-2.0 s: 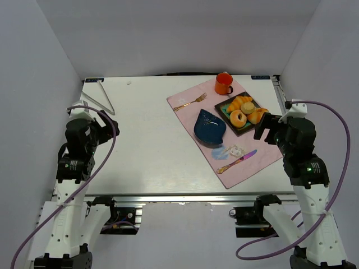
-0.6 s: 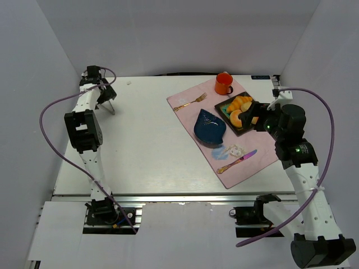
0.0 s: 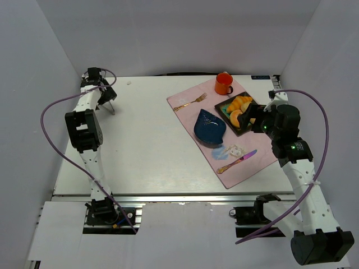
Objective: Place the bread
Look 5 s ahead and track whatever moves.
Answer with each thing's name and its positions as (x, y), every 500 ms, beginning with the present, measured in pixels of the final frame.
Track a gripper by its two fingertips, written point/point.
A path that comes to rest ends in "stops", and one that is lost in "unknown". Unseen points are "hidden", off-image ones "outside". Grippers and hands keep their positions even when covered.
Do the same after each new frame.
metal tongs: (101, 100) (98, 101) (98, 100) (98, 100) (99, 100) (92, 92) (115, 80) (170, 101) (212, 115) (225, 112) (233, 118)
robot's left gripper: (99, 108)/(112, 100) (98, 112)/(110, 103) (96, 109)/(107, 99) (93, 108)/(105, 100) (96, 104)/(102, 101) (93, 106)/(99, 103) (118, 84)/(126, 83) (162, 104)/(172, 106) (204, 117)/(212, 120) (222, 114)/(231, 117) (225, 118)/(234, 122)
robot's right gripper: (239, 116)/(257, 117) (238, 116)/(256, 117) (238, 117)/(255, 118) (237, 117)/(254, 118) (236, 117)/(254, 118) (235, 120)/(252, 122) (237, 121)/(254, 122) (268, 107)/(287, 116) (280, 107)/(300, 119) (282, 107)/(302, 119) (279, 109)/(299, 120)

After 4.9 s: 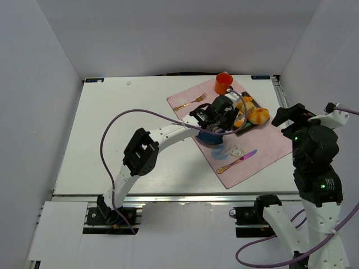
metal tongs: (233, 118) (232, 116) (233, 118) (232, 117) (229, 107) (212, 106) (197, 122) (196, 126) (199, 132) stops
small round yellow bread: (248, 108) (248, 108) (247, 108) (247, 107) (244, 93) (225, 88) (205, 106) (203, 112) (207, 118) (210, 123) (211, 126)
robot's left gripper: (225, 120)/(233, 124) (226, 115)/(235, 120) (226, 119)/(235, 124) (228, 121)/(233, 124) (229, 112)/(234, 114) (208, 108)/(213, 110) (193, 125)/(198, 126) (190, 131)/(194, 132) (194, 136)/(199, 137) (197, 140)/(203, 142) (194, 140)/(205, 144)
robot's right gripper: (281, 108)/(301, 119) (277, 109)/(297, 119) (276, 109)/(296, 119) (275, 109)/(295, 119) (274, 113)/(294, 123) (266, 117)/(286, 124) (260, 119)/(279, 125) (258, 121)/(277, 127) (257, 122)/(276, 128) stops

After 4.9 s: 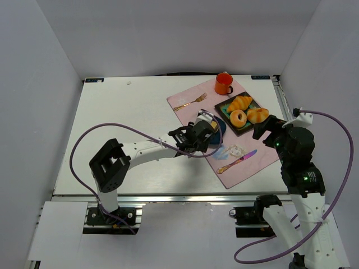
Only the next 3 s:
metal tongs: (202, 137) (191, 124) (170, 106) (130, 91) (118, 96) (113, 99) (111, 102)
robot's left gripper: (194, 140)/(205, 144) (195, 135)/(207, 138) (168, 111)/(179, 111) (115, 92)/(125, 89) (112, 106)/(121, 103) (105, 106)/(118, 100) (95, 98)/(110, 90)
robot's right gripper: (256, 124)/(275, 130) (256, 124)/(275, 130) (254, 124)/(273, 130) (252, 121)/(271, 127) (250, 119)/(269, 124) stops

